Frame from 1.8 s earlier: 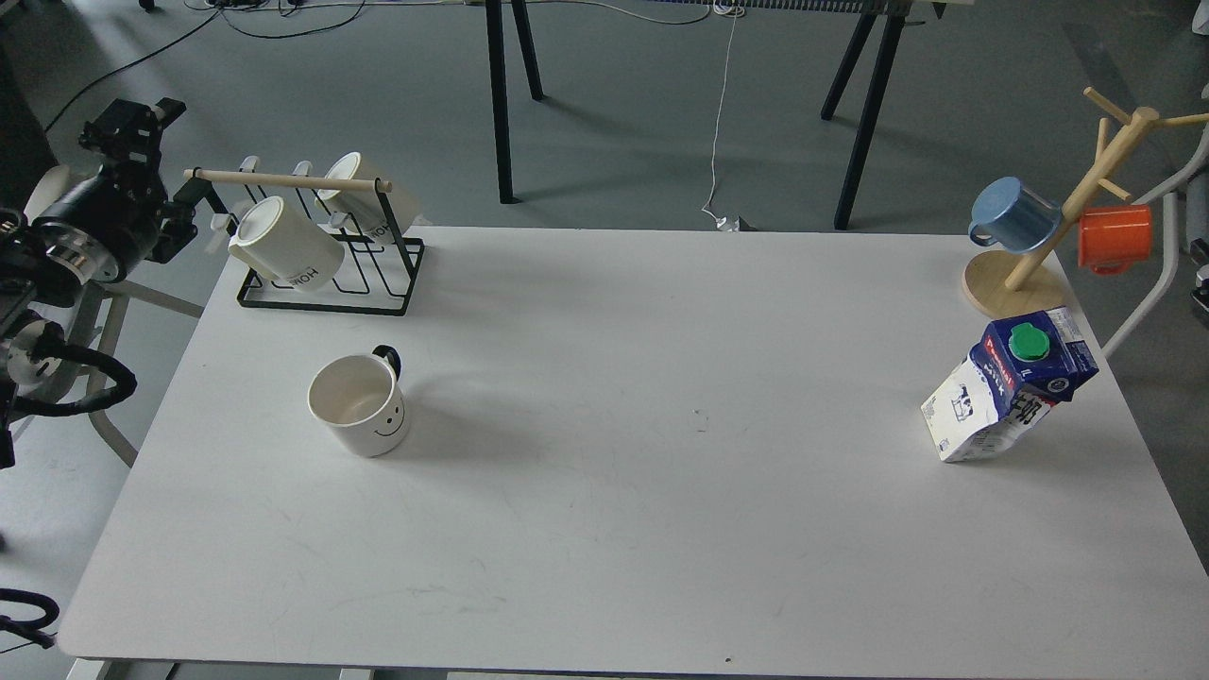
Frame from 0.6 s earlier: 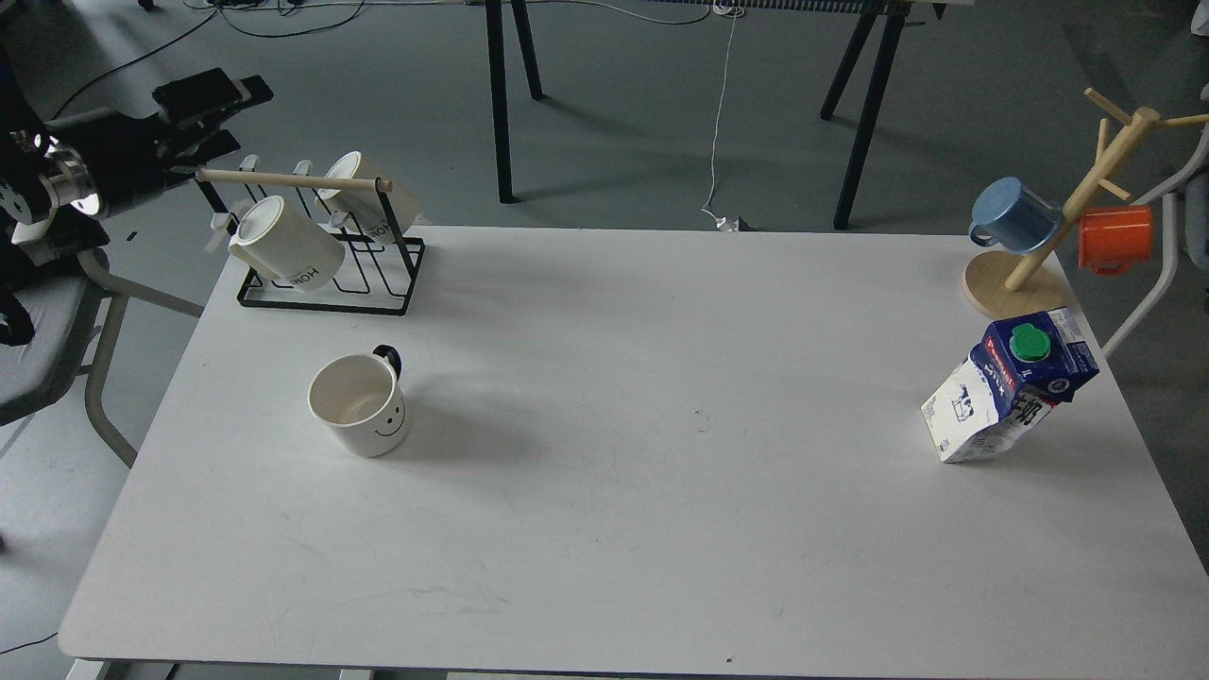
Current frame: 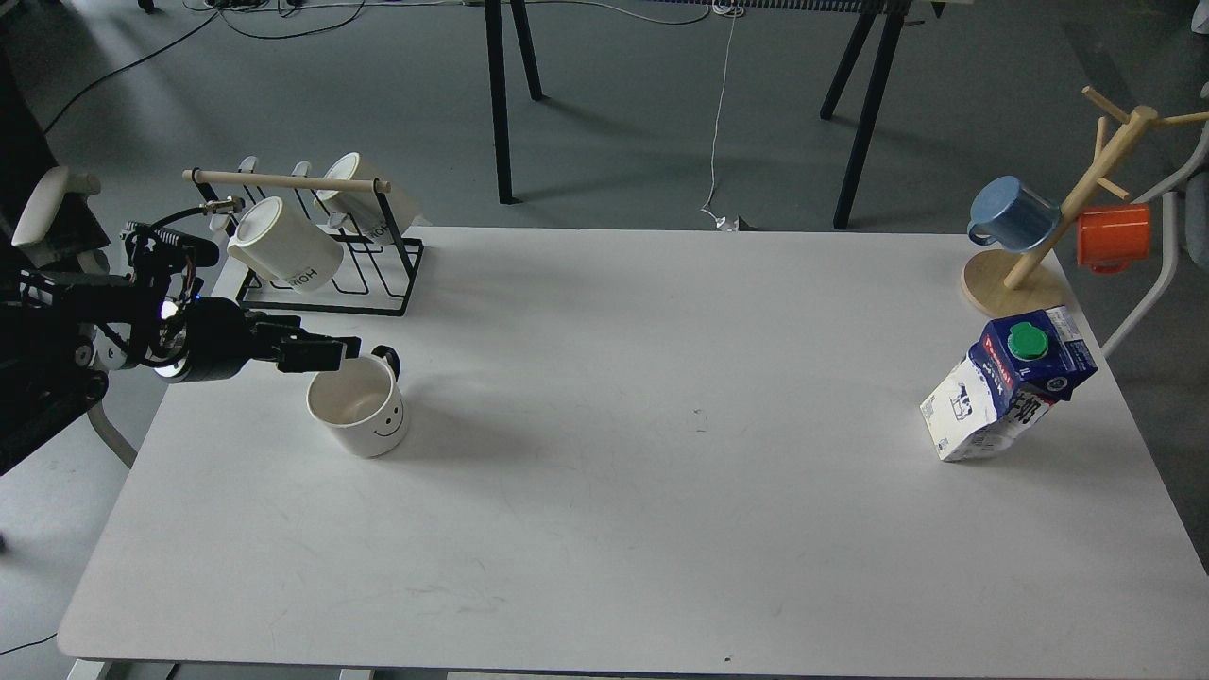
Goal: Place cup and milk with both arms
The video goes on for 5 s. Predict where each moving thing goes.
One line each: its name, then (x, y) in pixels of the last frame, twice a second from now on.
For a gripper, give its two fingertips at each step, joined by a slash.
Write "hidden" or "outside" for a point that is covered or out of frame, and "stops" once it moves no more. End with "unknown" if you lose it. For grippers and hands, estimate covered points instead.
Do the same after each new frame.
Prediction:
white smiley mug: (359, 402) (359, 402) (359, 402) (359, 404) (396, 365) (525, 353) (622, 379) (622, 409) (615, 414) stops
left gripper: (359, 346)/(340, 363) (357, 365)/(338, 382) (356, 378)/(337, 397) (352, 383)/(333, 405) (380, 347)/(360, 370) (508, 333)/(486, 355) (608, 357)/(585, 377) (610, 377)/(587, 397) (596, 332)/(576, 345) (524, 254)/(499, 284) (429, 210)/(420, 251)

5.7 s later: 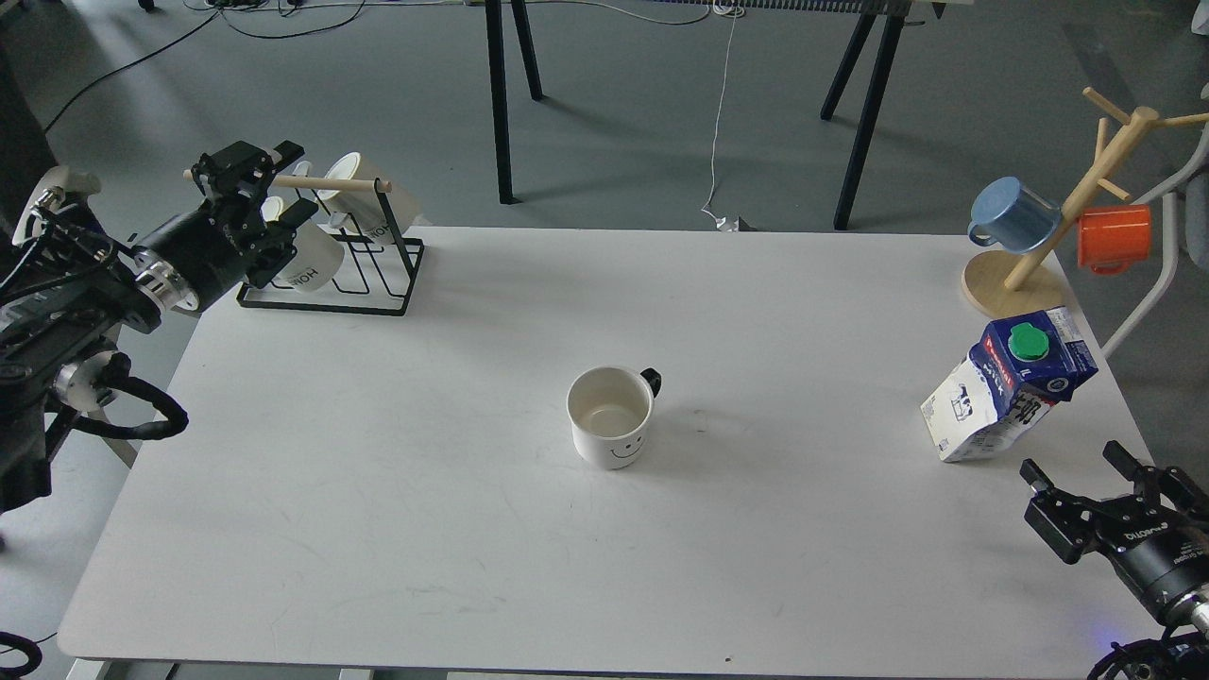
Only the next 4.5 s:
blue and white milk carton: (1007, 385) (1007, 385) (1002, 382) (973, 376) (837, 352) (729, 350) (719, 372) (733, 383) stops
left gripper: (299, 149)/(312, 206) (297, 151)/(310, 208) (298, 160)/(313, 216) (291, 175)/(307, 231) (286, 182)/(300, 239) (283, 189)/(297, 245) (287, 189)/(300, 246) (285, 192)/(299, 249) (285, 193)/(299, 249) (282, 217)/(295, 273)
right gripper: (1026, 465)/(1109, 446) (978, 436)/(1059, 414) (947, 408)/(1042, 389) (955, 392)/(1011, 377) (825, 371)/(881, 352) (720, 368)/(775, 349) (709, 389)/(766, 370) (708, 407)/(777, 372) (856, 447)/(926, 391) (1064, 294)/(1163, 235)

